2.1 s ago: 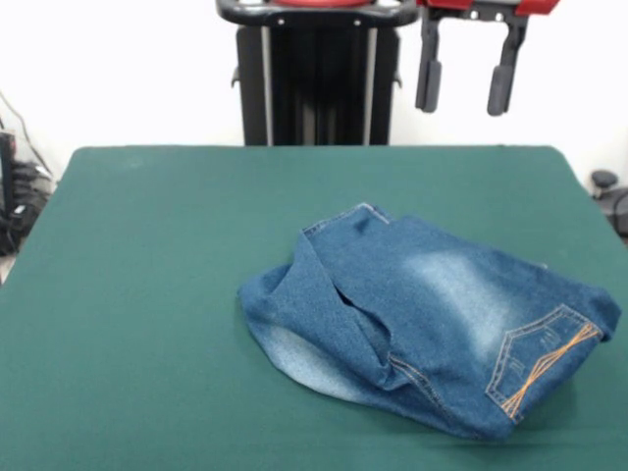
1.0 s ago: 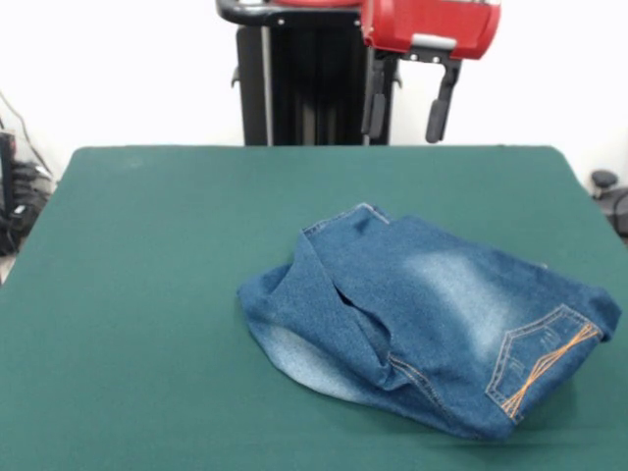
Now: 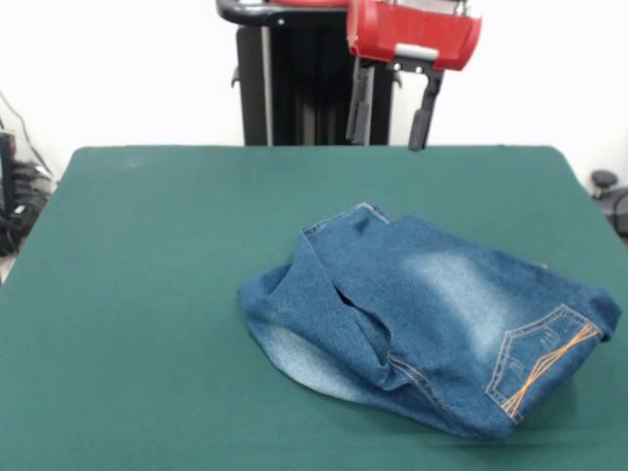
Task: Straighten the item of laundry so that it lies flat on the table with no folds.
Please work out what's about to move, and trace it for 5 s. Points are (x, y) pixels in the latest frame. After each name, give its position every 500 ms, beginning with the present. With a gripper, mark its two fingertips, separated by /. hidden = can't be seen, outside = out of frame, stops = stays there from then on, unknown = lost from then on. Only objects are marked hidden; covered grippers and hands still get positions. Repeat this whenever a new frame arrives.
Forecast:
gripper: (411, 147)/(366, 141) (403, 184)/(361, 179) (399, 197)/(360, 193) (394, 196)/(355, 192) (383, 191)/(344, 186) (367, 176)/(327, 169) (379, 159)/(339, 149) (348, 162)/(310, 150) (334, 166)/(298, 154) (344, 184)/(310, 173) (348, 193)/(315, 183)

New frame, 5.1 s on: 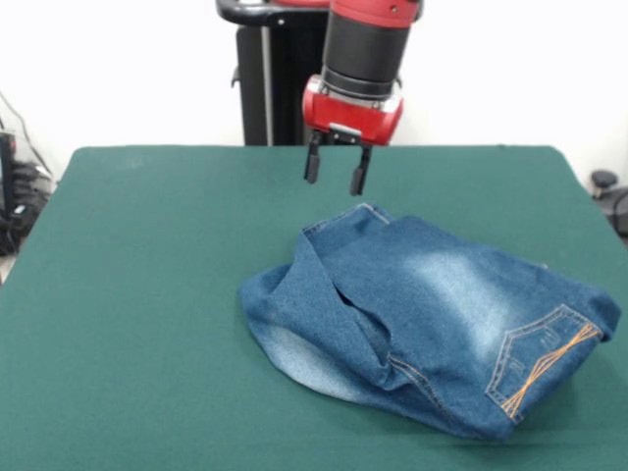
gripper: (349, 193)/(316, 183) (359, 200)/(326, 190) (366, 204)/(332, 195) (363, 208)/(330, 199) (363, 209)/(330, 200) (369, 218)/(336, 209) (376, 230)/(344, 222) (370, 231)/(338, 223) (368, 223)/(337, 215) (370, 211)/(339, 203) (370, 209)/(339, 201)

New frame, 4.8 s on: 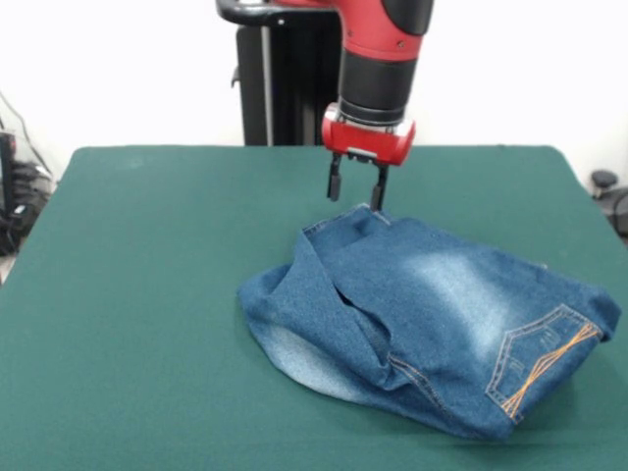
gripper: (370, 209)/(339, 201) (370, 211)/(339, 202) (369, 211)/(339, 203) (369, 211)/(338, 203) (369, 209)/(338, 201) (370, 204)/(340, 196) (369, 204)/(340, 196) (363, 213)/(335, 205) (363, 213)/(335, 205) (356, 212)/(356, 212) (356, 212)/(356, 212)

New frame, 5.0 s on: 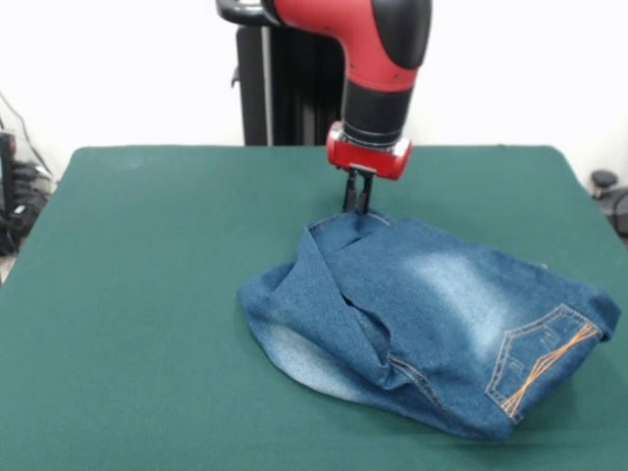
blue denim jeans: (428, 322) (427, 321) (424, 317) (419, 312) (412, 306) (405, 304) (401, 302) (397, 302) (391, 303) (382, 308) (373, 315)
gripper: (356, 212)/(356, 212) (355, 209)/(355, 209) (354, 182)/(354, 182) (335, 146)/(335, 146) (282, 107)/(282, 107) (244, 76)/(244, 76) (230, 70)/(230, 70) (222, 68)/(222, 68) (174, 56)/(174, 56) (100, 89)/(100, 89) (51, 154)/(51, 154)

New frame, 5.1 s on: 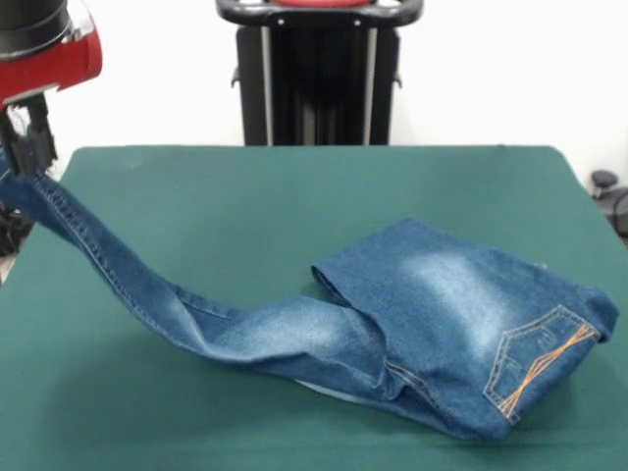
blue denim jeans: (371, 317) (365, 322) (343, 342) stops
gripper: (46, 162)/(46, 162) (26, 190)/(21, 192) (55, 179)/outside (64, 172)/(3, 193) (86, 149)/(25, 169) (98, 160)/(37, 176) (139, 179)/(83, 194) (200, 186)/(152, 198) (252, 186)/(207, 196) (290, 186)/(247, 196) (303, 189)/(261, 198)

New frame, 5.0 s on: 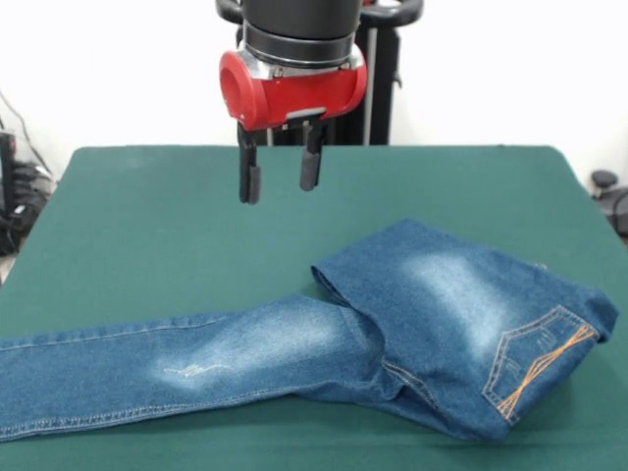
gripper: (303, 189)/(261, 198) (297, 191)/(254, 200) (317, 191)/(276, 199) (344, 197)/(304, 205) (354, 199)/(315, 206) (380, 198)/(342, 205) (405, 200)/(369, 207) (406, 204)/(370, 210) (407, 207)/(370, 213) stops

